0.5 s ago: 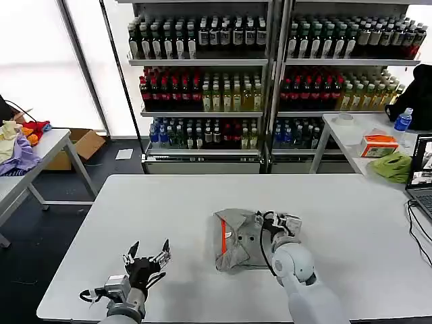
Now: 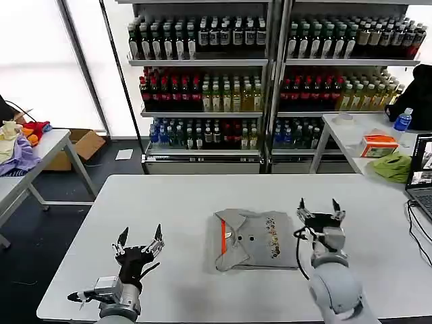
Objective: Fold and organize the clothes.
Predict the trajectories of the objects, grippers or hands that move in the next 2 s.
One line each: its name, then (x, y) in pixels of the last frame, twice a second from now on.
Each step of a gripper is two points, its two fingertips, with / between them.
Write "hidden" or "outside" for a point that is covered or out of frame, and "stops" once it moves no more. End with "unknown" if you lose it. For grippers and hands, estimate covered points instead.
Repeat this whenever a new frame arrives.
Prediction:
robot's right gripper: (298, 195)/(324, 195) (329, 207)/(359, 210) (337, 212)/(368, 216) (336, 215)/(367, 220) (326, 219)/(355, 221)

